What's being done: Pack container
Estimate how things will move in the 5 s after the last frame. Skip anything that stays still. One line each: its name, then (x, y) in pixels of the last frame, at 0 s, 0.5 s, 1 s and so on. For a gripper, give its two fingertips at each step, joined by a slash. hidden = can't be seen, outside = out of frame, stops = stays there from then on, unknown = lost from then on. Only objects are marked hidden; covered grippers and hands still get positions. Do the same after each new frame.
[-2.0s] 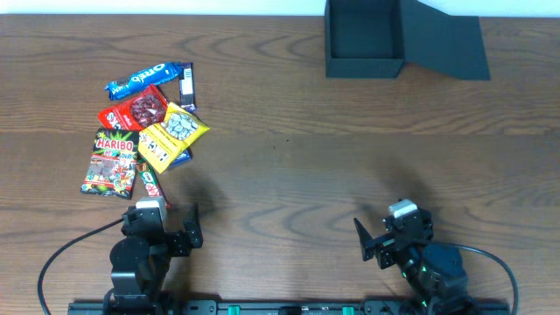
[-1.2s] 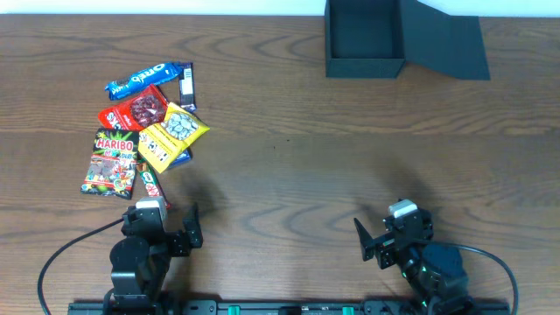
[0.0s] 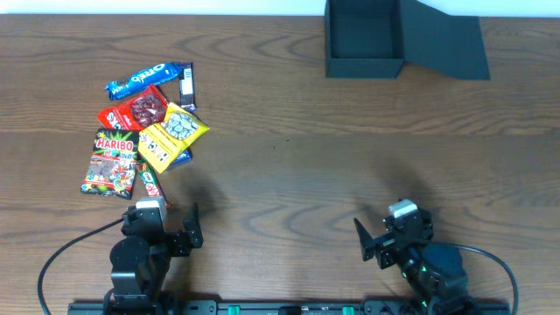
dark box with hinged lid: (403, 39) (403, 39) (403, 39) (403, 39) (403, 39) (403, 39) (400, 41) (385, 55) (356, 82) (309, 101) (294, 107)
robot's right gripper: (357, 221)/(399, 203) (355, 211)/(395, 197) (359, 189)/(381, 188) (338, 91)/(367, 113) (333, 45)/(355, 83) (363, 52)/(370, 87) (368, 62)/(372, 81) (367, 90)/(372, 99) (365, 123)/(365, 123) (345, 135)/(345, 135) (337, 134)/(337, 134)

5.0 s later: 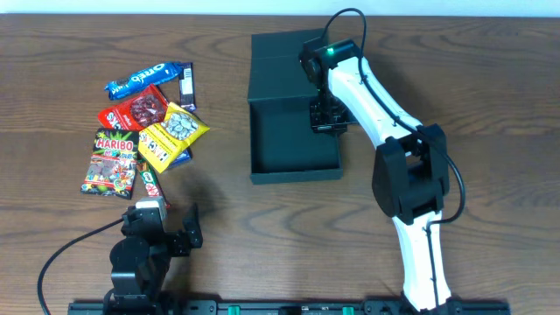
robot's left gripper: (153, 211)/(193, 205) (153, 211)/(193, 205) (153, 211)/(193, 205) (153, 211)/(193, 205) (184, 216)/(209, 204) (163, 212)/(197, 201) (113, 186)/(157, 165) (66, 190)/(104, 160) (78, 188)/(114, 166) (94, 186)/(123, 169) (102, 180)/(113, 174)
robot's right gripper: (337, 134)/(337, 134) (323, 133)/(344, 134) (314, 91)/(360, 95) (348, 53)/(407, 53) (343, 67)/(402, 60) (329, 79)/(384, 62) (328, 77)/(382, 57) (329, 79)/(381, 51) (327, 77)/(378, 47) (326, 73)/(378, 43) (325, 68)/(377, 38)

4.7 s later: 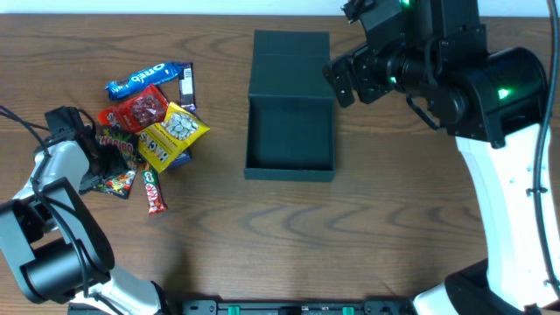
Haribo candy bag: (113, 162) (112, 162) (100, 147) (188, 130) (264, 130) (274, 141) stops
robot's left gripper: (96, 183)/(120, 169) (106, 176)/(108, 175) (100, 172)/(101, 172) (192, 111)/(193, 111) (265, 138)/(266, 138) (264, 142)/(264, 142) (269, 146)/(270, 145) (260, 154)/(280, 135) (235, 127)/(272, 106) (207, 106)/(208, 106) (227, 140)/(228, 139)
robot's right gripper: (325, 70)/(377, 40) (324, 68)/(375, 38) (321, 59)/(374, 30) (376, 46)/(442, 30) (400, 88)/(468, 75) (400, 93)/(468, 80) (400, 93)/(468, 80) (400, 93)/(468, 80) (393, 100)/(458, 90) (351, 106)/(351, 106) (312, 151)/(312, 151)

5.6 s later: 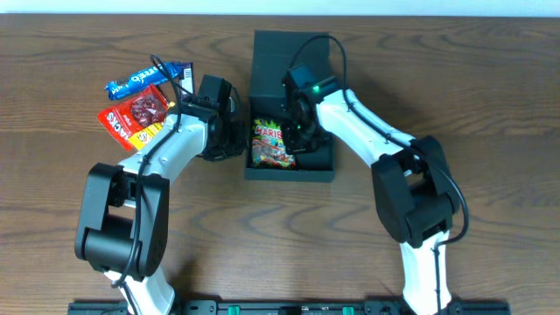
yellow Hacks candy bag: (171, 136) (171, 136) (171, 136) (171, 136) (171, 136) (171, 136) (171, 136) (171, 136) (167, 135) (177, 134) (196, 133)
robot's left gripper: (240, 150)/(240, 149) (240, 150)/(241, 150) (212, 132)/(219, 131) (168, 121)/(205, 129) (156, 129)/(195, 139) (162, 125)/(199, 141) (161, 122)/(196, 142) (162, 128)/(190, 144) (171, 136)/(177, 139) (173, 130)/(174, 131) (220, 104)/(221, 104)
robot's right gripper: (296, 150)/(296, 150) (298, 153)/(298, 153) (308, 96)/(334, 93) (318, 87)/(363, 82) (319, 87)/(366, 82) (319, 85)/(366, 80) (333, 81)/(381, 78) (338, 80)/(386, 77) (338, 80)/(386, 78) (336, 74)/(385, 72) (385, 58)/(439, 62)

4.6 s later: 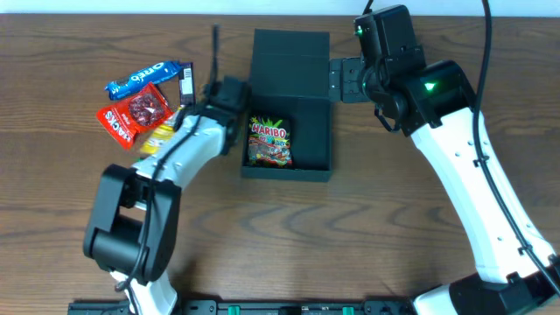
yellow Hacks candy bag: (179, 134) (200, 133) (221, 132) (225, 133) (225, 133) (225, 134) (217, 132) (237, 111) (299, 129) (304, 132) (309, 135)
robot's left gripper: (182, 123)/(182, 123) (233, 101)/(234, 102) (224, 120)/(244, 118) (206, 121)/(239, 116) (206, 137)/(238, 131) (205, 133)/(236, 127) (216, 134)/(217, 134) (234, 102)/(235, 101) (290, 121)/(291, 120) (292, 131)/(294, 130) (300, 136)/(301, 135)
robot's right gripper: (337, 74)/(385, 72) (406, 57)/(464, 64) (439, 86)/(500, 97) (438, 86)/(501, 97) (439, 85)/(502, 96) (440, 80)/(502, 91) (441, 72)/(504, 84) (457, 69)/(520, 84) (476, 109)/(541, 126) (475, 115)/(540, 132) (475, 115)/(540, 132)

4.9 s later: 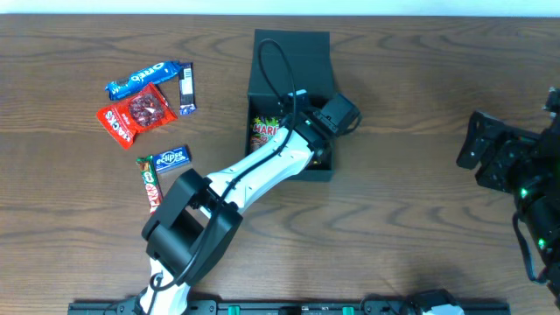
robot's left gripper: (298, 136)/(300, 135) (286, 137)/(324, 133) (308, 111)/(314, 111) (304, 132)/(305, 132) (304, 139)/(305, 139) (309, 117)/(310, 117) (316, 132)/(317, 132) (315, 147)/(316, 147) (313, 145)/(314, 145) (323, 130)/(324, 130) (323, 152)/(324, 152)

